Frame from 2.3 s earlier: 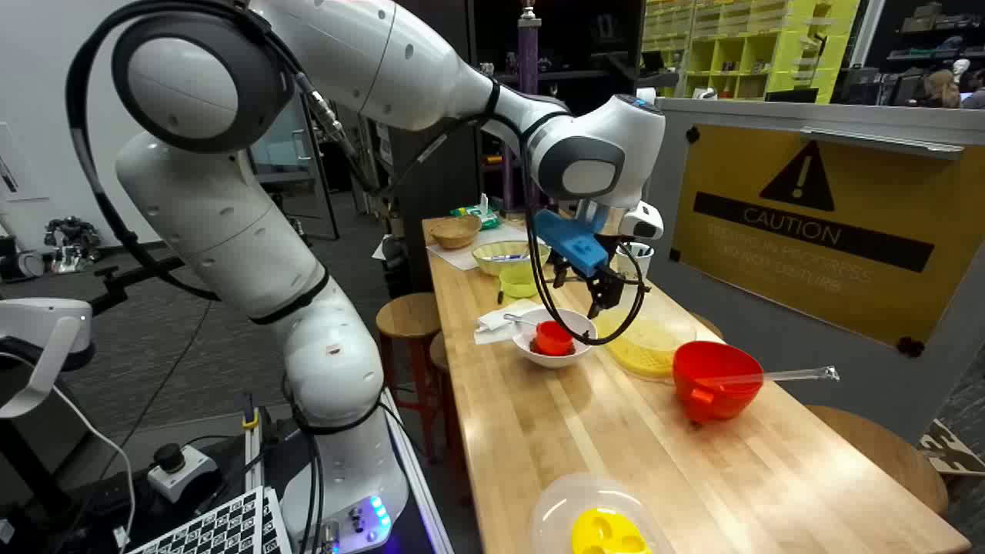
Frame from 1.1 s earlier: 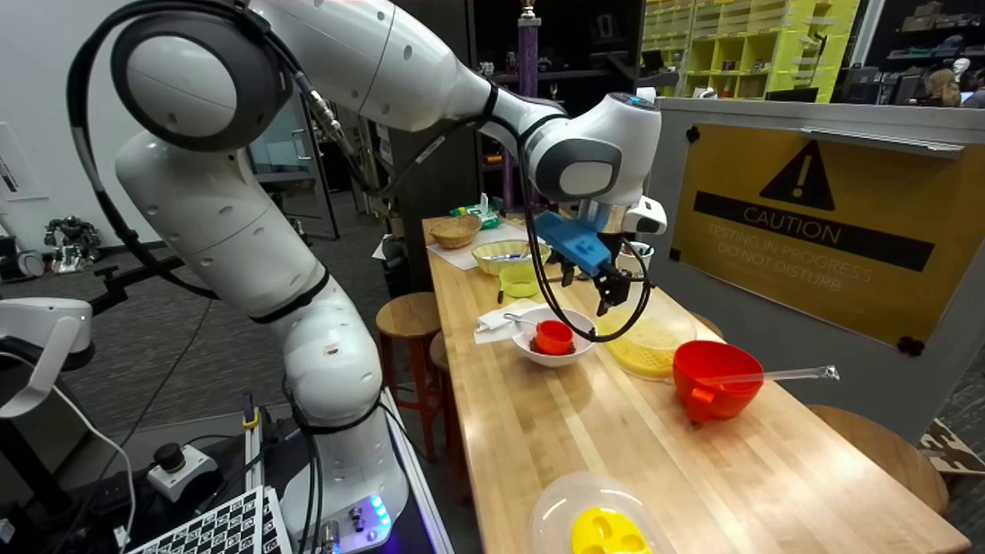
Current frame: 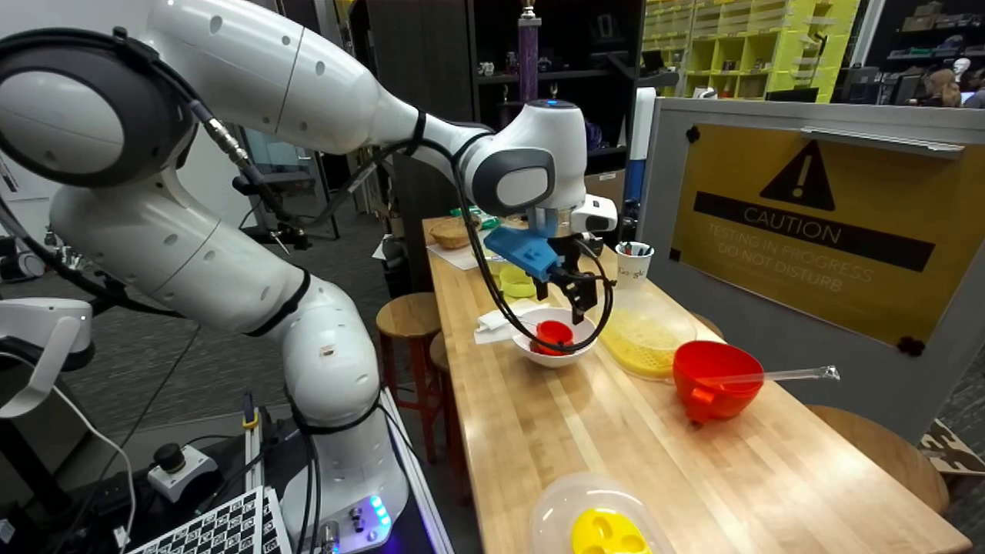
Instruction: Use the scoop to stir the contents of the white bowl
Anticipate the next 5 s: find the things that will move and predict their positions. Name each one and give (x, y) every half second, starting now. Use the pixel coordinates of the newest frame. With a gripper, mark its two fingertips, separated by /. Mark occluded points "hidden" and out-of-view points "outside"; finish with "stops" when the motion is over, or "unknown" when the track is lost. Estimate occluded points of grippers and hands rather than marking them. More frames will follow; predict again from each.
gripper: (577, 321)/(544, 300) (572, 345)/(538, 324) (586, 332)/(551, 315) (552, 310)/(521, 298) (525, 308)/(494, 298) (542, 304)/(503, 302) (544, 301)/(500, 306) (531, 307)/(489, 316) (521, 304)/(485, 318) (513, 299)/(482, 316) (507, 298)/(478, 315)

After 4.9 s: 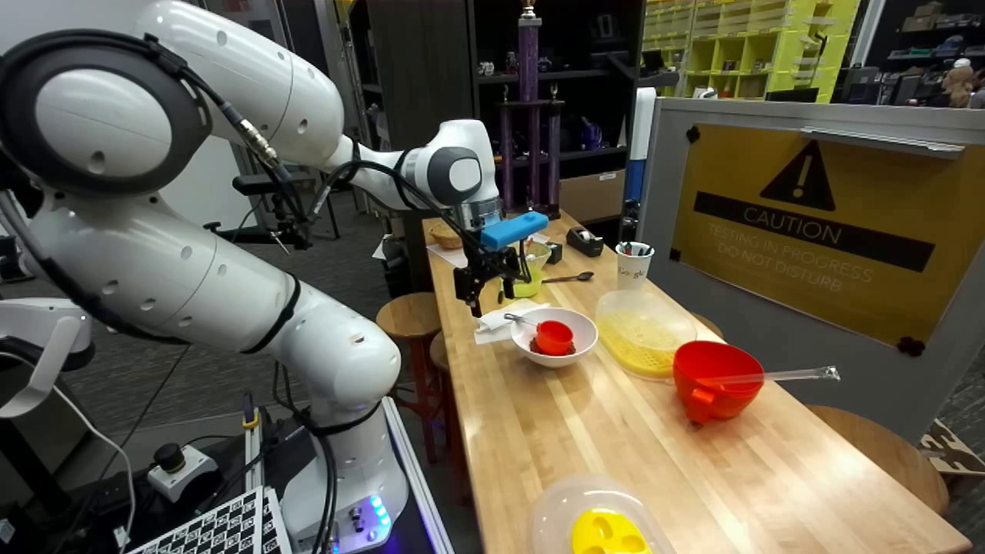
gripper: (509, 298)/(479, 315) (503, 293)/(476, 311) (512, 288)/(488, 307) (519, 297)/(494, 315) (526, 301)/(500, 318) (539, 302)/(513, 318) (544, 306)/(518, 321) (548, 309)/(523, 324) (552, 312)/(526, 326) (547, 320)/(531, 329) (545, 321)/(540, 323)

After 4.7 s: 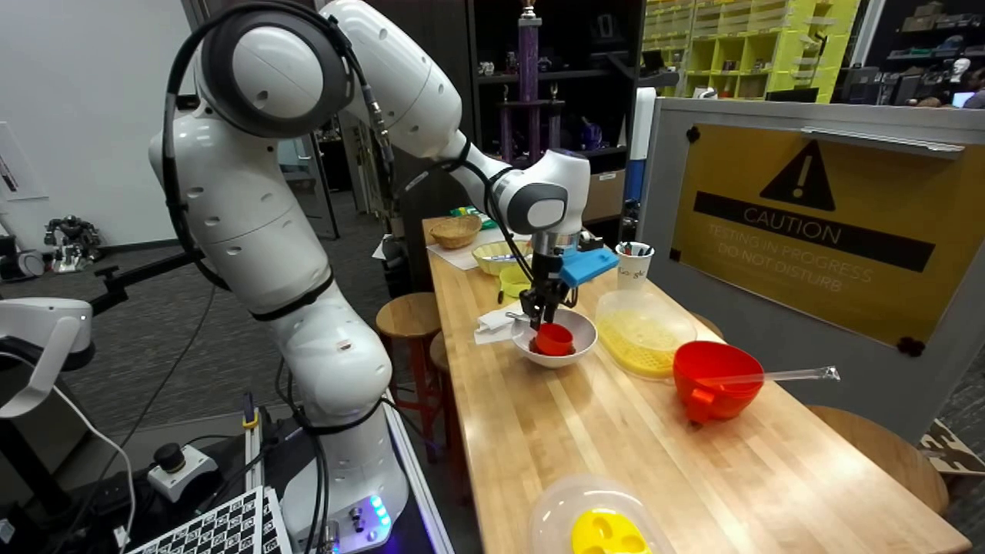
gripper: (547, 321)/(535, 328) (545, 320)/(542, 321) (543, 323)/(543, 323) (553, 322)/(543, 327) (562, 317)/(537, 328) (568, 319)/(535, 328) (556, 313)/(516, 312) (540, 300)/(501, 293) (544, 307)/(504, 300) (550, 306)/(510, 304) (554, 307)/(515, 307)

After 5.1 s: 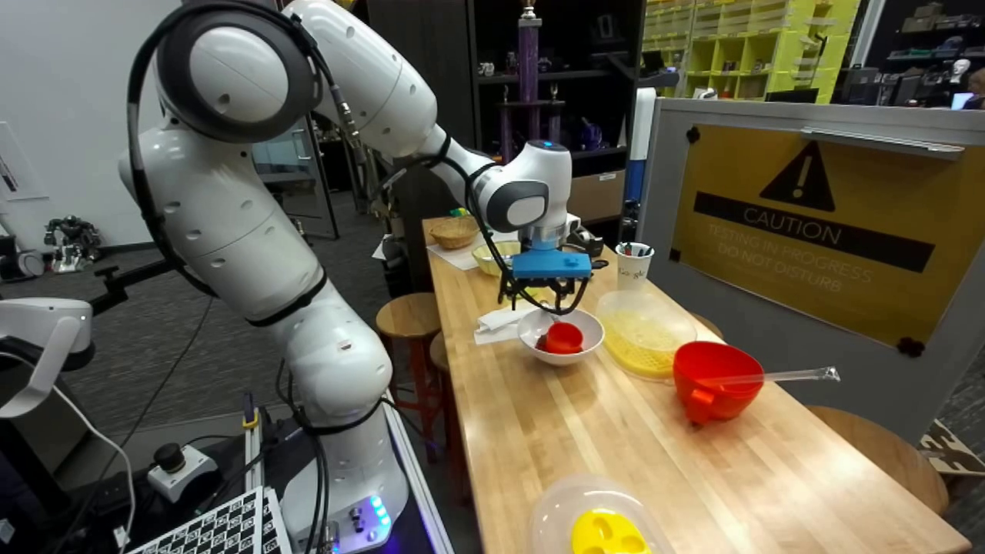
gripper: (555, 307)/(515, 308) (562, 308)/(522, 311) (566, 313)/(526, 316) (565, 316)/(526, 319) (565, 316)/(526, 319) (558, 320)/(534, 322) (551, 322)/(544, 323) (551, 320)/(545, 320) (552, 316)/(546, 315) (556, 314)/(549, 313) (562, 315)/(556, 313)

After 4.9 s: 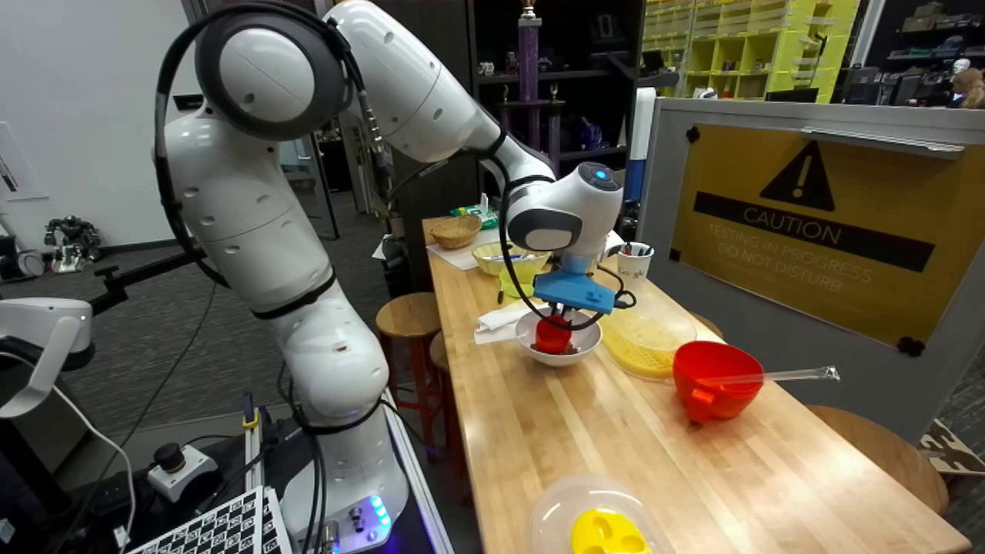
red scoop with metal handle: (554, 331) (557, 332) (560, 334) (551, 334) (542, 330) (533, 324) (553, 322) (570, 334) (563, 339) (552, 341) (543, 339)
gripper: (560, 314)/(554, 313) (568, 317)/(561, 315) (570, 319)/(563, 317) (561, 319)/(555, 317) (543, 316)/(537, 314) (538, 309)/(531, 307) (562, 306)/(555, 304) (580, 324)/(574, 322) (583, 334)/(577, 330) (569, 331)/(563, 328) (546, 322)/(540, 320)

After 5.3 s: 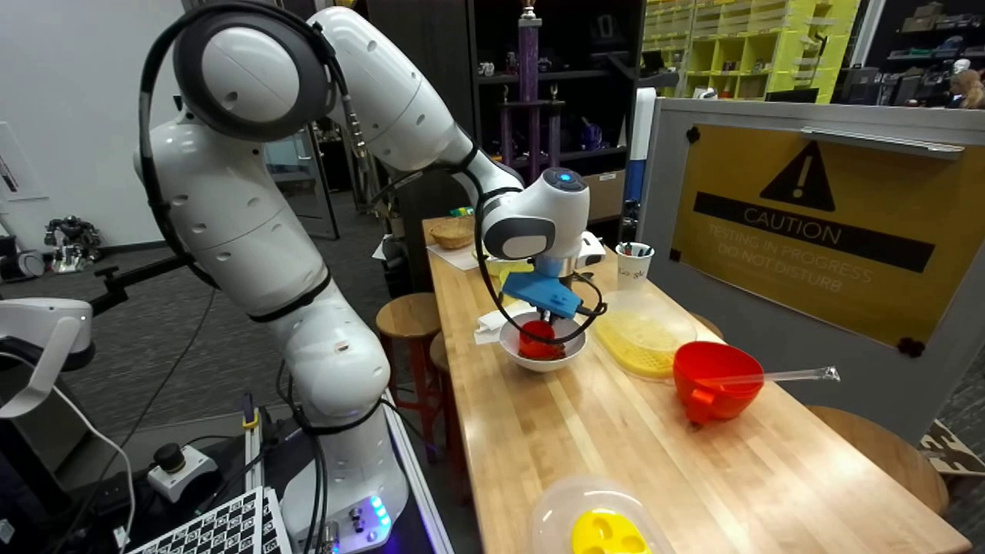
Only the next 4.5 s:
red scoop with metal handle: (539, 337) (560, 339) (568, 343) (559, 343) (545, 333) (549, 322) (556, 327) (562, 338) stops
gripper: (550, 322)/(544, 320) (576, 324)/(570, 321) (587, 335)/(581, 332) (574, 337)/(568, 333) (559, 319)/(553, 316) (565, 309)/(559, 306) (573, 312)/(566, 309) (582, 326)/(576, 322) (579, 335)/(573, 332) (574, 333)/(568, 330)

